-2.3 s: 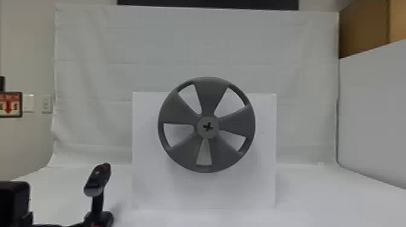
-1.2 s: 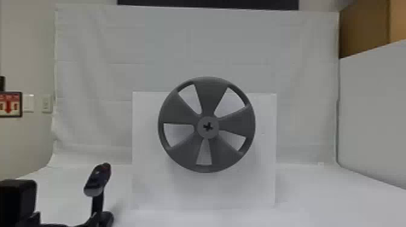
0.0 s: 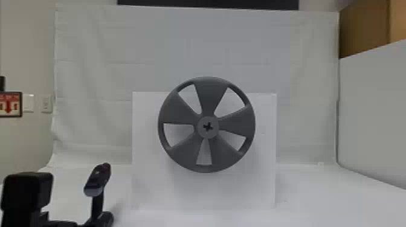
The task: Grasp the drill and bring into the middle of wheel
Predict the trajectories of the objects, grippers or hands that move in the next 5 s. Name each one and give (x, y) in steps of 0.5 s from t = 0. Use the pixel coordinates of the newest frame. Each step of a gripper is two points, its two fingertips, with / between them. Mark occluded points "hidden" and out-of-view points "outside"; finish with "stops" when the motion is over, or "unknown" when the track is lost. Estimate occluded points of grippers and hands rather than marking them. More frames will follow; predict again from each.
robot's left gripper: (53, 216)/(104, 218) (53, 219)/(103, 221) (59, 217)/(106, 218) (74, 217)/(117, 217) (78, 214)/(118, 214) (81, 206)/(120, 206) (83, 203)/(121, 203) (83, 202)/(120, 201) (85, 200)/(118, 200) (96, 204)/(110, 203) (95, 209)/(104, 208)

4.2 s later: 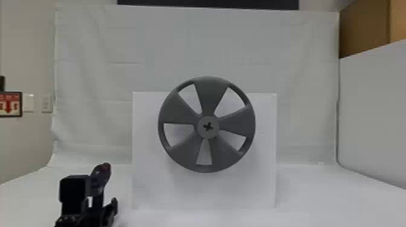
dark blue cordless drill: (98, 195) (97, 195) (96, 196) (95, 196) (93, 175) (102, 166) (123, 162) (156, 164) (186, 170) (193, 165) (191, 164)
robot's left gripper: (91, 201)/(115, 200) (98, 205)/(107, 205) (95, 210)/(104, 209) (92, 207)/(101, 206) (90, 185)/(100, 185) (97, 173)/(107, 174) (117, 173)/(128, 174) (155, 173)/(166, 176) (183, 180)/(193, 183) (191, 175)/(201, 179) (187, 173)/(197, 176)

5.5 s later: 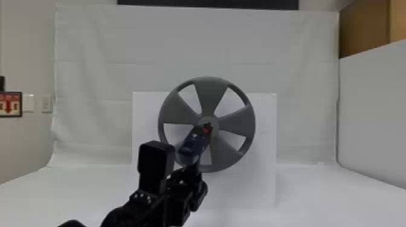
dark blue cordless drill: (193, 162) (193, 163) (193, 164) (191, 164) (191, 164) (191, 163) (191, 162) (181, 158) (138, 165) (120, 184) (117, 196)
robot's left gripper: (191, 172)/(200, 175) (193, 172)/(202, 175) (189, 173)/(198, 176) (188, 173)/(197, 175) (188, 172)/(197, 175) (188, 172)/(197, 174) (189, 172)/(199, 175) (181, 167)/(190, 169) (137, 174)/(147, 175) (119, 195)/(129, 195) (117, 209)/(127, 209)

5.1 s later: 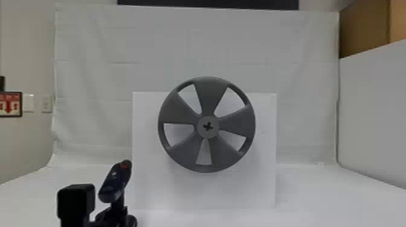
robot's left gripper: (117, 210)/(127, 210) (118, 213)/(127, 213) (117, 215)/(127, 215) (116, 217)/(126, 217) (101, 223)/(133, 222) (93, 223)/(136, 222) (92, 206)/(125, 213) (66, 205)/(97, 215) (31, 211)/(69, 212) (24, 202)/(70, 202) (24, 202)/(70, 202)

